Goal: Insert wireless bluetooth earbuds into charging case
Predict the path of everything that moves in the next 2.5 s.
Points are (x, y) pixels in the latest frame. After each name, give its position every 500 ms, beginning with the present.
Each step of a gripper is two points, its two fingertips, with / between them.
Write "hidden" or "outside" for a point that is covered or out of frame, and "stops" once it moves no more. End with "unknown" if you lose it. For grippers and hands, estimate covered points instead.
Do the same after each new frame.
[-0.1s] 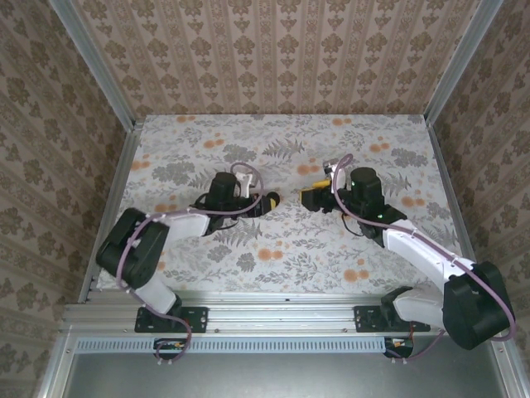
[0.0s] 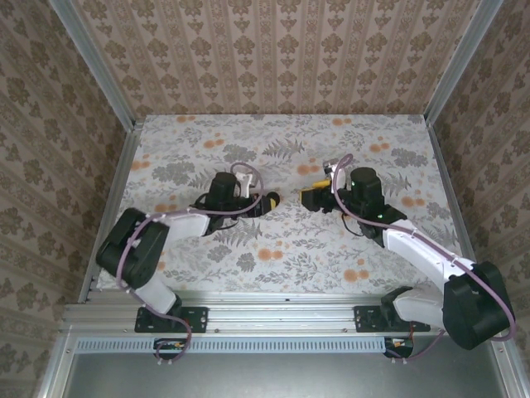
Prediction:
round black charging case: (272, 199) (271, 206) (269, 213) (267, 217) stops
robot's left gripper: (272, 204)/(275, 204) (265, 216)/(273, 212) (185, 184)/(215, 179) (159, 200)/(188, 198) (153, 192)/(182, 187) (154, 191)/(183, 187)
robot's right gripper: (300, 192)/(313, 186) (304, 193)/(319, 189) (348, 183)/(377, 184) (356, 188)/(384, 188) (352, 185)/(380, 183) (352, 185)/(381, 183)

